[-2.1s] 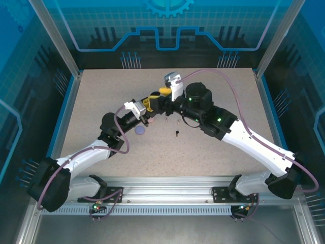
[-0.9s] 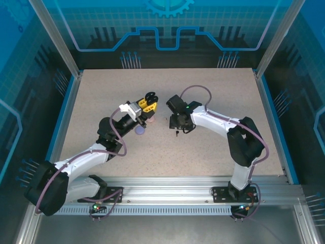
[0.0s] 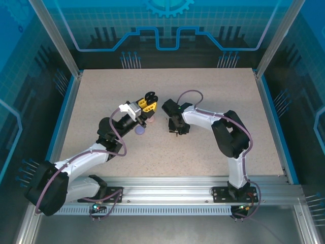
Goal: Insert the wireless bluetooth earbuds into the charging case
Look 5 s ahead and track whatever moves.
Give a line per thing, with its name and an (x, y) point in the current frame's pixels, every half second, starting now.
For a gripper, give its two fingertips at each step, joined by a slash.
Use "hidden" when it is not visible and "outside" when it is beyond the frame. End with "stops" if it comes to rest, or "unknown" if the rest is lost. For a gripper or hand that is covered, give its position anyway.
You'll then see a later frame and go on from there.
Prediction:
robot's right gripper: (175, 131)/(181, 132) (174, 131)/(179, 132) (175, 131)/(178, 132) (177, 127)/(179, 127) (178, 103)/(180, 104) (171, 90)/(174, 90) (160, 89)/(163, 89) (156, 90)/(159, 90) (155, 92)/(158, 92) (155, 94)/(157, 94) (157, 98)/(159, 98)

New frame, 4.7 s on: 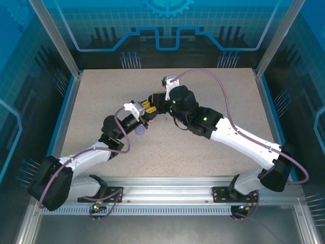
black charging case: (153, 101) (154, 101) (155, 101) (156, 102) (157, 102) (159, 104) (158, 108) (157, 114) (158, 127) (158, 134) (161, 139)
robot's left gripper: (156, 102)/(158, 105) (156, 103)/(159, 106) (156, 102)/(158, 105) (157, 103)/(159, 106) (158, 103)/(160, 106) (160, 104)/(162, 107) (159, 102)/(161, 105) (157, 115)/(159, 117) (158, 131)/(160, 131) (159, 139)/(161, 139) (157, 141)/(161, 140)
robot's right gripper: (155, 95)/(157, 95) (157, 98)/(159, 98) (158, 92)/(169, 91) (164, 81)/(174, 81) (155, 82)/(160, 81) (156, 92)/(157, 92) (176, 93)/(181, 93) (181, 112)/(189, 114) (180, 115)/(189, 117) (179, 116)/(189, 117) (178, 113)/(189, 115)

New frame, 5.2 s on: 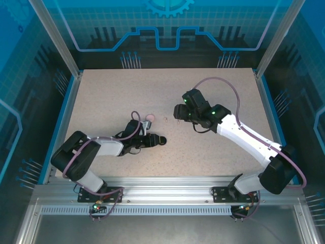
robot's left gripper: (155, 141)/(159, 140) (147, 120)/(154, 120) (129, 98)/(143, 96) (111, 89)/(127, 82) (107, 89)/(123, 81) (104, 89)/(121, 80) (105, 91)/(121, 82) (110, 97)/(126, 89) (124, 104)/(137, 98) (136, 104)/(146, 101) (147, 101)/(154, 100)
robot's right gripper: (178, 112)/(189, 113) (171, 112)/(182, 113) (154, 111)/(165, 110) (146, 114)/(158, 113) (144, 118)/(156, 116) (144, 120)/(154, 118) (146, 119)/(152, 118) (151, 109)/(158, 108) (161, 91)/(169, 92) (164, 90)/(171, 92) (165, 93)/(171, 98)

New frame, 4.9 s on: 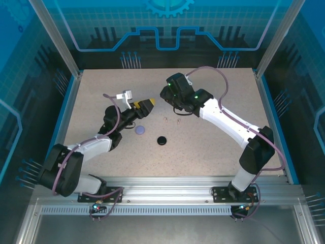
pink charging case: hidden (160, 98) (158, 99) (157, 98) (157, 97) (157, 96) (160, 92) (163, 87) stops
robot's left gripper: (146, 101)/(153, 100) (152, 103)/(157, 102) (154, 100)/(158, 99) (156, 99)/(159, 98) (156, 97)/(158, 97) (157, 96)/(158, 96) (158, 96)/(159, 96) (162, 87)/(163, 87) stops
robot's right gripper: (165, 94)/(171, 98) (160, 91)/(165, 97) (157, 93)/(162, 99) (156, 93)/(162, 98) (155, 92)/(160, 98) (155, 89)/(164, 98) (180, 88)/(190, 94) (169, 88)/(177, 88) (166, 89)/(172, 89) (173, 88)/(179, 88) (171, 87)/(175, 87)

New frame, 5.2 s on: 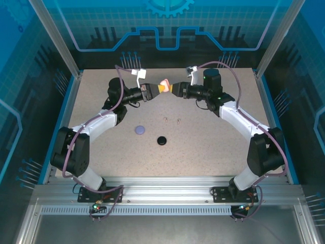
pink charging case: (165, 85) (164, 85) (164, 84) (165, 80) (168, 74) (169, 78) (167, 79) (163, 79) stops
robot's left gripper: (164, 87)/(164, 88) (163, 87)/(164, 88) (164, 87)/(164, 87) (161, 86)/(163, 86) (158, 76)/(163, 78) (161, 80)/(166, 82) (159, 81)/(164, 82) (161, 83)/(164, 83) stops
robot's right gripper: (170, 88)/(174, 88) (168, 87)/(171, 87) (168, 86)/(168, 86) (170, 82)/(170, 82) (172, 75)/(172, 75) (173, 79)/(173, 79) (172, 79)/(172, 79) (167, 79)/(167, 79) stops

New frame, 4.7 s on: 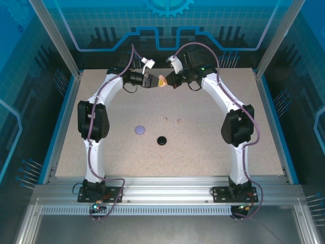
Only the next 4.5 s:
pink charging case: (162, 81) (162, 81) (161, 81) (159, 82) (155, 79) (151, 73) (147, 71) (144, 70) (142, 69) (141, 68)
robot's left gripper: (162, 84)/(163, 84) (162, 84)/(162, 84) (161, 84)/(162, 84) (159, 89)/(160, 89) (155, 78)/(156, 79) (153, 75)/(154, 76) (148, 72)/(150, 75) (145, 71)/(148, 74) (143, 70)/(145, 73) (142, 69)/(145, 72)
robot's right gripper: (165, 81)/(165, 81) (165, 81)/(165, 81) (165, 81)/(170, 78) (171, 81)/(179, 78) (170, 105)/(180, 103) (171, 113)/(181, 113) (167, 112)/(177, 112) (164, 116)/(173, 116) (162, 116)/(171, 115) (163, 119)/(170, 118)

